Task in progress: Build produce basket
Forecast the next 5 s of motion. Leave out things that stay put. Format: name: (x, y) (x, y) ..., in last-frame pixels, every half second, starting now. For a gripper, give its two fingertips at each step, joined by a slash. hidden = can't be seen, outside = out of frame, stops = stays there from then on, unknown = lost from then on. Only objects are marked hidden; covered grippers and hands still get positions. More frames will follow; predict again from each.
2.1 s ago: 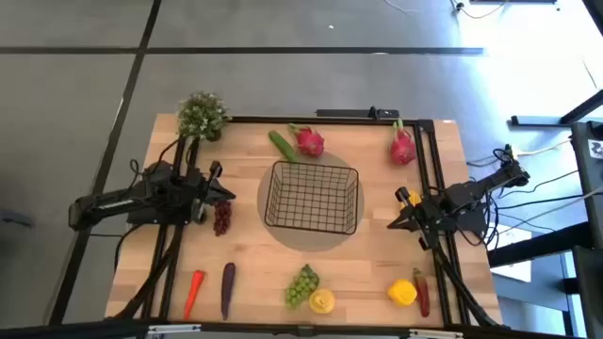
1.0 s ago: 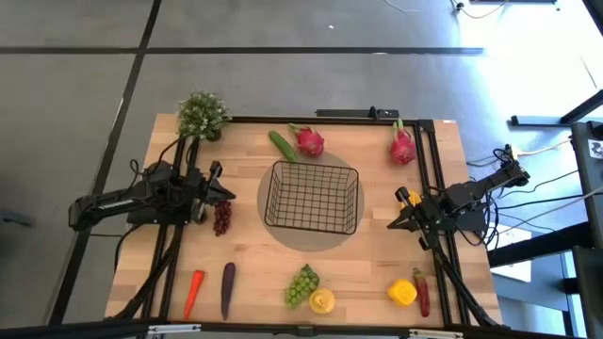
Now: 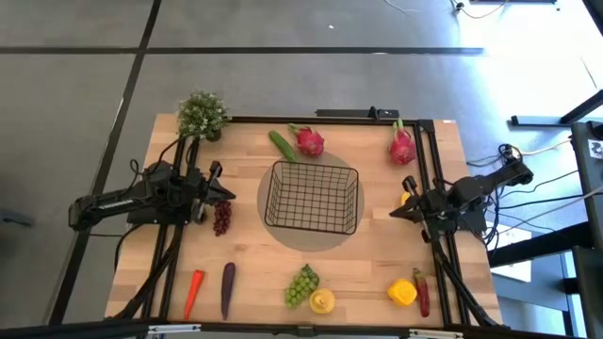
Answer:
robot's left gripper: (235, 197)/(235, 197) (235, 197)/(235, 197) (235, 197)/(235, 197) (232, 185)/(232, 185) (228, 170)/(228, 170) (236, 169)/(236, 169) (237, 169)/(237, 169) (237, 168)/(237, 168) (238, 163)/(238, 163) stops
robot's right gripper: (390, 214)/(390, 214) (386, 184)/(386, 184) (392, 180)/(392, 180) (393, 191)/(393, 190) (393, 179)/(399, 178) (410, 191)/(416, 191) (401, 177)/(407, 178) (395, 145)/(401, 146) (395, 124)/(400, 124) (395, 124)/(400, 124) (400, 125)/(406, 124)

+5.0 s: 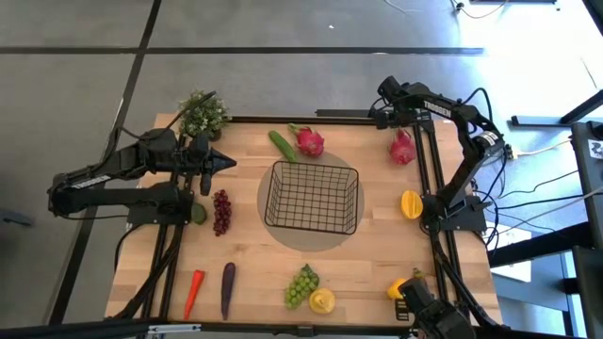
pink dragon fruit: (402, 146) (397, 148) (397, 152) (398, 154) (398, 156) (398, 158) stops
robot's right gripper: (400, 125)/(406, 124) (395, 131)/(401, 131) (395, 133)/(401, 133) (397, 135)/(402, 135) (397, 143)/(403, 143) (397, 143)/(400, 143) (393, 140)/(393, 140) (384, 140)/(384, 140) (377, 143)/(383, 141) (389, 136)/(396, 134) (391, 151)/(399, 149)

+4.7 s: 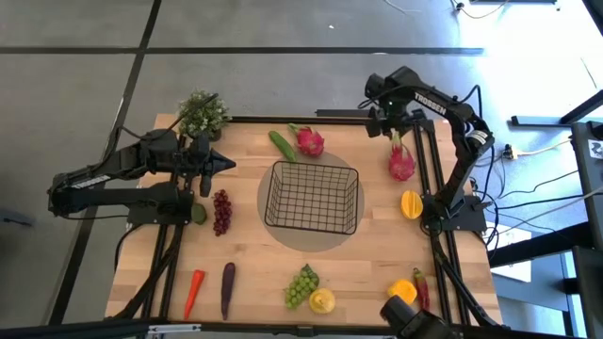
pink dragon fruit: (400, 162) (400, 162) (400, 162) (401, 163) (401, 164) (399, 160) (380, 147) (343, 133) (332, 149) (325, 163) (324, 171)
robot's right gripper: (391, 141)/(398, 139) (399, 158)/(407, 156) (399, 158)/(407, 156) (401, 156)/(409, 154) (402, 160)/(407, 159) (400, 156)/(400, 155) (384, 136)/(384, 136) (347, 124)/(347, 124) (337, 148)/(337, 148) (337, 166)/(337, 166) (336, 168)/(336, 168)

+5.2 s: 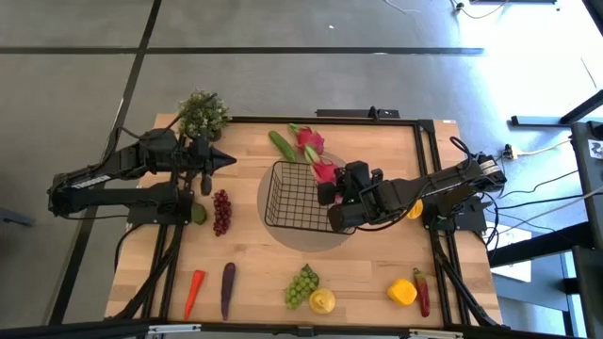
pink dragon fruit: (324, 172) (321, 175) (319, 178) (318, 179) (318, 179) (318, 179) (318, 180) (318, 180) (318, 183) (315, 193) (308, 193)
robot's left gripper: (238, 160)/(238, 160) (241, 156)/(242, 161) (269, 149)/(269, 156) (290, 159)/(289, 166) (296, 162)/(295, 168) (297, 156)/(296, 163) (300, 159)/(299, 165) (300, 158)/(299, 164) (300, 164)/(300, 164) (301, 170)/(301, 170) (298, 166)/(298, 166)
robot's right gripper: (336, 170)/(336, 170) (335, 173)/(335, 173) (330, 175)/(330, 175) (329, 176)/(329, 176) (329, 176)/(329, 176) (329, 176)/(329, 176) (328, 176)/(328, 176) (328, 176)/(328, 176) (328, 177)/(328, 177) (324, 179)/(327, 177) (320, 177)/(328, 171)

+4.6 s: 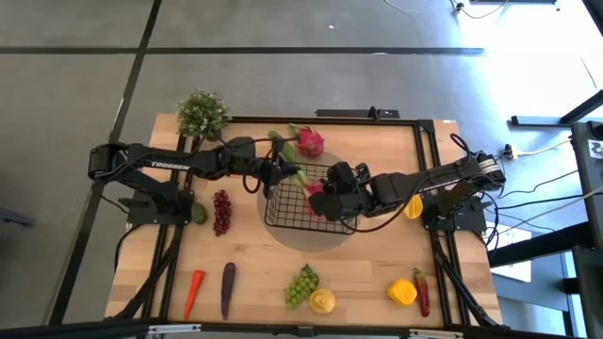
pink dragon fruit: (314, 196) (306, 192) (298, 187) (292, 187) stops
robot's left gripper: (301, 170)/(301, 170) (295, 166)/(295, 166) (290, 158)/(290, 158) (289, 161)/(289, 162) (290, 160)/(289, 163) (287, 152)/(287, 156) (275, 135)/(277, 139) (255, 155)/(257, 158) (252, 165)/(255, 167) stops
robot's right gripper: (321, 179)/(327, 176) (320, 176)/(328, 170) (322, 175)/(330, 169) (322, 174)/(330, 168) (322, 174)/(330, 168) (322, 174)/(330, 168) (322, 165)/(330, 159) (320, 153)/(325, 146) (315, 132)/(320, 128) (311, 126)/(317, 123) (310, 130)/(316, 127)

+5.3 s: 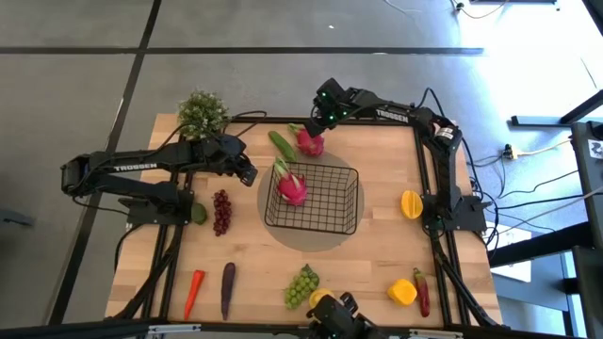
pink dragon fruit: (308, 141) (308, 141) (308, 141) (312, 136) (318, 128) (319, 137) (310, 144) (306, 154) (308, 166) (309, 175) (315, 187)
robot's left gripper: (252, 165)/(255, 167) (252, 165)/(255, 167) (252, 165)/(255, 167) (253, 164)/(256, 166) (253, 164)/(255, 167) (267, 151)/(269, 155) (290, 148)/(291, 152) (296, 140)/(297, 144) (297, 145)/(298, 150) (300, 161)/(301, 165) (302, 164)/(302, 168)
robot's right gripper: (311, 129)/(317, 126) (310, 133)/(315, 130) (312, 131)/(312, 131) (309, 126)/(309, 126) (315, 114)/(315, 114) (319, 124)/(319, 124) (311, 132)/(311, 132) (315, 151)/(315, 151) (319, 172)/(319, 172) (323, 181)/(323, 181) (323, 179)/(323, 179)

